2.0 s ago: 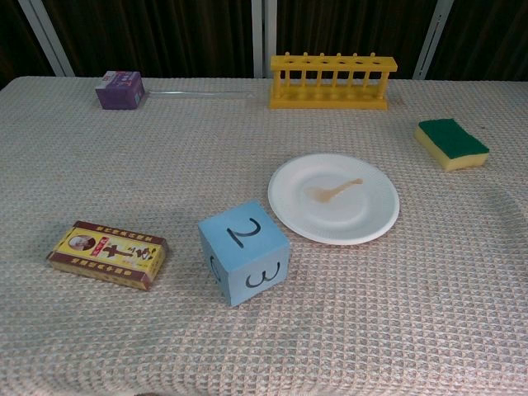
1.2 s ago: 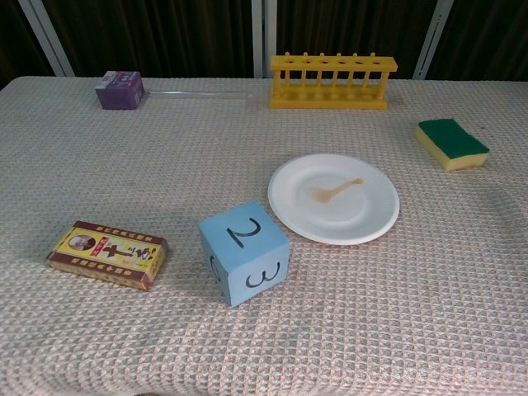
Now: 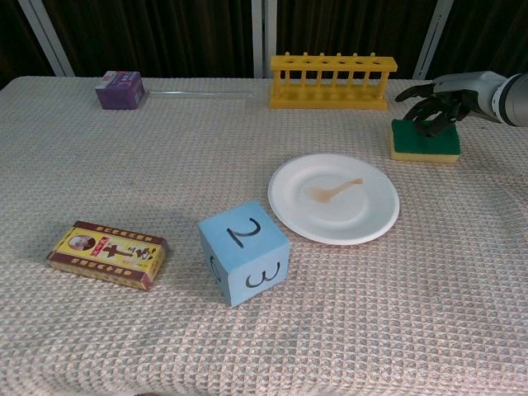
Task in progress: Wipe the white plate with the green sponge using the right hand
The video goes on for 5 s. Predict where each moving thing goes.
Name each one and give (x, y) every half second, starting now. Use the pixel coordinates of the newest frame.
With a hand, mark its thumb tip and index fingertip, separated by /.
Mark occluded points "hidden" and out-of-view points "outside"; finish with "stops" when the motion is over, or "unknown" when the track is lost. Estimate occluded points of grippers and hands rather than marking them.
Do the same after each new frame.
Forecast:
green and yellow sponge: (424, 141) (421, 144) (421, 144) (421, 144) (421, 143) (414, 136) (340, 126) (296, 180) (303, 178) (332, 172) (332, 175)
robot hand: (427, 134)/(396, 100) (419, 142)/(389, 76) (442, 161)/(412, 94) (422, 167)/(398, 121) (413, 160)/(394, 125) (402, 151)/(387, 120) (329, 138)/(318, 95) (288, 194)/(272, 151) (294, 191)/(281, 150) (323, 185)/(311, 145) (323, 187)/(312, 149)

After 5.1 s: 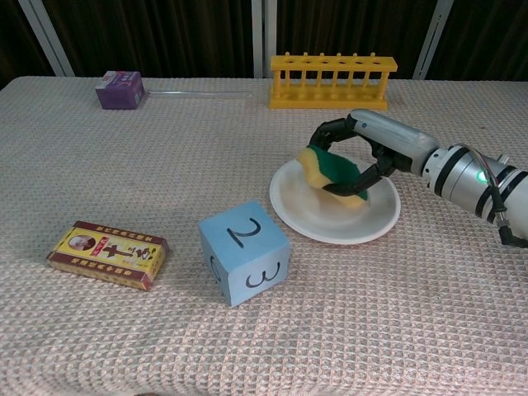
green and yellow sponge: (332, 176) (346, 167) (324, 175) (280, 179) (315, 180) (332, 183) (289, 178) (300, 180) (351, 136) (369, 115) (353, 134)
white paper plate: (335, 199) (335, 199) (334, 199) (333, 199) (335, 199) (335, 199) (336, 199) (344, 199) (372, 197) stops
robot hand: (323, 187)/(312, 149) (337, 178)/(326, 139) (311, 190)/(300, 152) (267, 194)/(257, 153) (304, 194)/(293, 157) (323, 199)/(309, 163) (277, 191)/(263, 157) (285, 191)/(275, 159) (339, 151)/(328, 115) (357, 131)/(341, 94) (376, 141)/(350, 75)

